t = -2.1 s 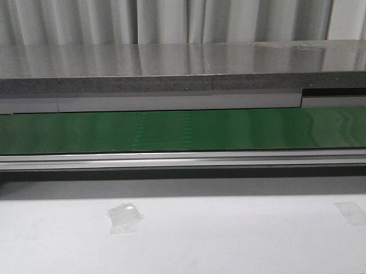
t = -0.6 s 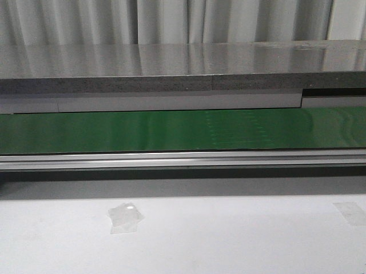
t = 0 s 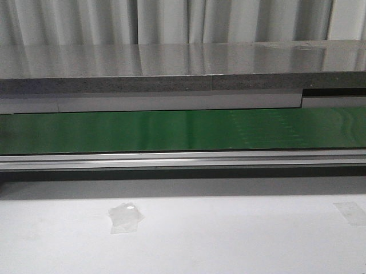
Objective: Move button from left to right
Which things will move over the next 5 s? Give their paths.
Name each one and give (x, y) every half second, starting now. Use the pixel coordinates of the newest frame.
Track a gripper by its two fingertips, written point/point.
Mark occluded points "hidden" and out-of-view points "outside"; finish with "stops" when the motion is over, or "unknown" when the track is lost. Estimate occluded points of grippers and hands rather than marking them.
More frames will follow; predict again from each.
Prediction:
black push button with yellow cap: hidden hidden hidden (1, 122) (9, 124) (30, 125) (55, 125) (81, 124) (108, 124) (136, 123) (164, 123)

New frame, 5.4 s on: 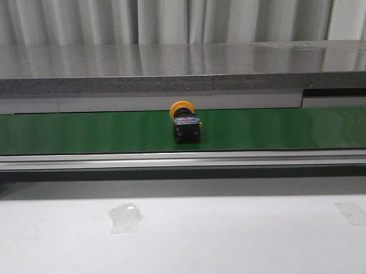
black push button with yellow cap: (185, 122) (212, 121) (238, 120) (267, 120) (295, 120) (306, 120) (315, 89) hidden hidden hidden hidden
robot's right gripper: outside outside outside (348, 51)/outside (302, 94)/(335, 97) (303, 124)/(333, 124) (307, 104)/(329, 104) outside outside outside outside

